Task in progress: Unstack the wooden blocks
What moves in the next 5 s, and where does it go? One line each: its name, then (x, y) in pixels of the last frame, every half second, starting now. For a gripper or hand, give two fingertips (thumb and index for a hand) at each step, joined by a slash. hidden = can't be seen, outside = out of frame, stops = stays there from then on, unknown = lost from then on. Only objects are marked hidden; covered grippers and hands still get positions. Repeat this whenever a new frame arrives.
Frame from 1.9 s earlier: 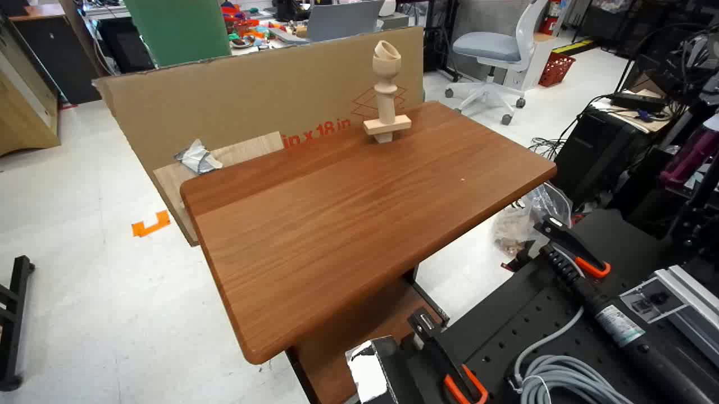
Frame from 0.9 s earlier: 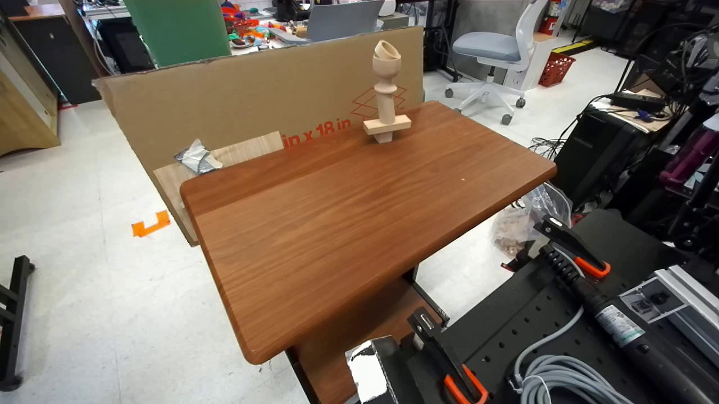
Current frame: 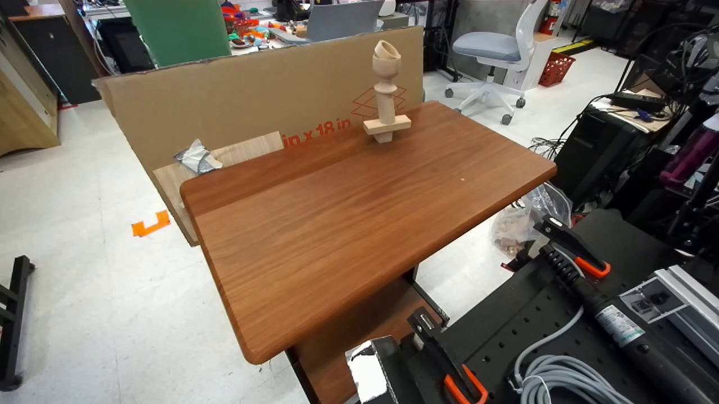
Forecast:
wooden ring: (388, 52) (388, 52) (388, 52) (388, 52) (388, 52) (388, 52) (389, 53) (383, 44) (373, 38) (370, 69) (373, 139)
gripper: outside outside outside (424, 11)/(374, 17) (414, 31)/(367, 38) (403, 46)/(366, 53) (390, 58)/(380, 61) (382, 53)/(379, 54) (366, 25)/(362, 25) (368, 74)/(365, 75) (373, 145)/(370, 146)

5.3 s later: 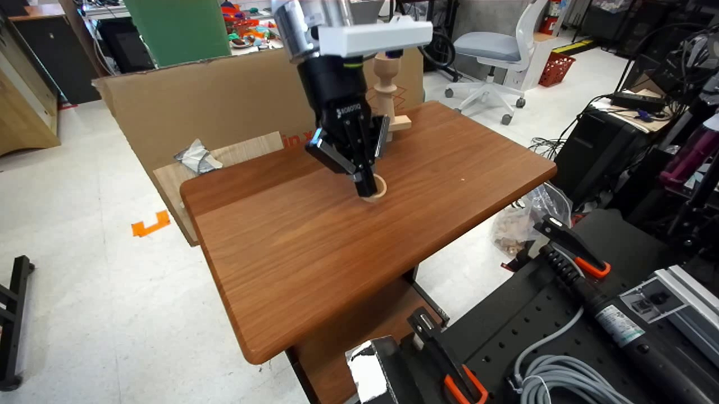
wooden ring: (372, 189) (363, 208) stops
wooden egg cup: (386, 71) (386, 71) (386, 71) (386, 71) (386, 71) (386, 71) (386, 71) (386, 71) (386, 71) (382, 70) (372, 59)
human hand: outside outside outside outside outside (691, 171)/(683, 186) (685, 179)/(678, 193) (684, 183)/(669, 196) (685, 184)/(659, 196) (695, 177)/(667, 188) (693, 169)/(685, 185)
gripper: (371, 194)/(369, 196) (360, 212)/(353, 217) (349, 159)/(316, 183) (376, 12)/(313, 34) outside (417, 8)/(361, 18) (420, 27)/(367, 36) (416, 43)/(365, 49) (410, 56)/(362, 61) (400, 68)/(371, 71) (394, 56)/(368, 59)

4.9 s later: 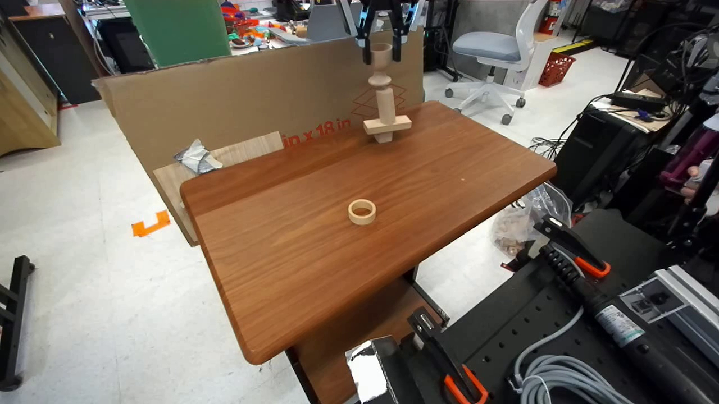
wooden egg cup: (379, 63) (353, 55) (330, 122) (338, 145) (345, 165) (343, 168) stops
gripper: (396, 61)/(370, 64) (370, 50)/(342, 53) (350, 116)/(321, 123) (355, 154)/(330, 165) (360, 157)/(337, 172) (359, 158)/(330, 177) (345, 122)/(297, 148) (367, 50)/(309, 64) (412, 40)/(357, 50) (441, 45)/(390, 53) (458, 56)/(409, 64)

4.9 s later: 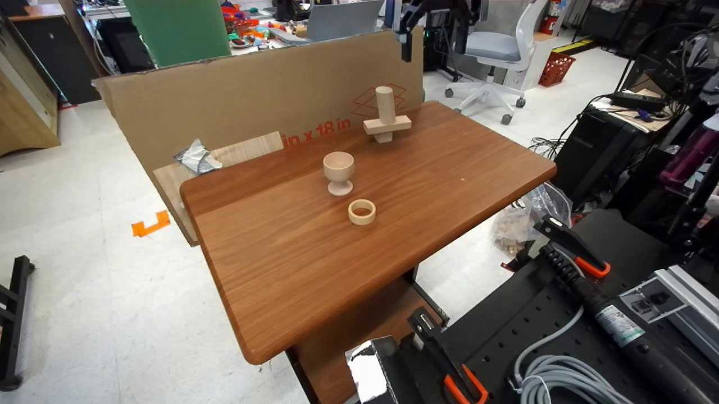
wooden cylinder: (385, 105) (385, 105) (385, 105) (385, 105) (387, 101) (390, 96) (402, 112) (418, 139) (422, 149) (425, 157) (426, 158)
human hand: outside (670, 201)/(662, 219) (667, 210)/(660, 226) (663, 219)/(659, 233) outside outside outside outside outside outside outside
gripper: (459, 53)/(410, 61) (441, 63)/(395, 71) (419, 70)/(375, 78) (408, 82)/(366, 93) (399, 98)/(379, 104) (395, 90)/(380, 95) (419, 101)/(403, 106) (427, 132)/(411, 139) (429, 143)/(412, 150) (433, 150)/(417, 158) (437, 146)/(415, 158)

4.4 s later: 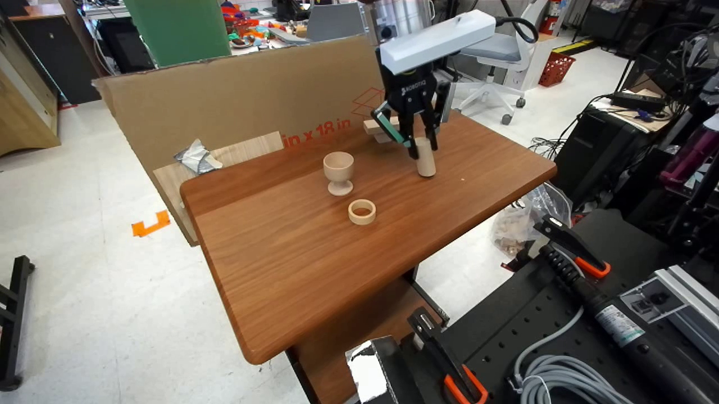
flat rectangular wooden block: (388, 125) (388, 125) (388, 125) (388, 125) (388, 125) (388, 125) (388, 125) (388, 125) (388, 125) (388, 122) (392, 108)
gripper: (432, 149)/(416, 157) (434, 148)/(417, 157) (440, 133)/(401, 154) (434, 97)/(389, 117) (433, 83)/(393, 104) (431, 71)/(408, 99) (422, 68)/(418, 96) (400, 80)/(410, 105) (387, 99)/(400, 121) (389, 115)/(397, 128) (385, 119)/(390, 127)

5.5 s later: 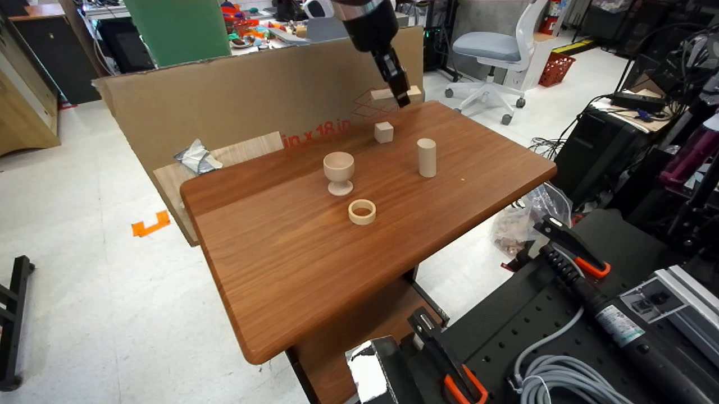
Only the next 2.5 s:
flat rectangular wooden block: (395, 95) (449, 107) (484, 128) (470, 151) stops
gripper: (400, 94)/(404, 103) (456, 105)/(456, 115) (492, 129)/(487, 138) (480, 154)/(469, 161) (476, 150)/(453, 161) (469, 101)/(433, 118)

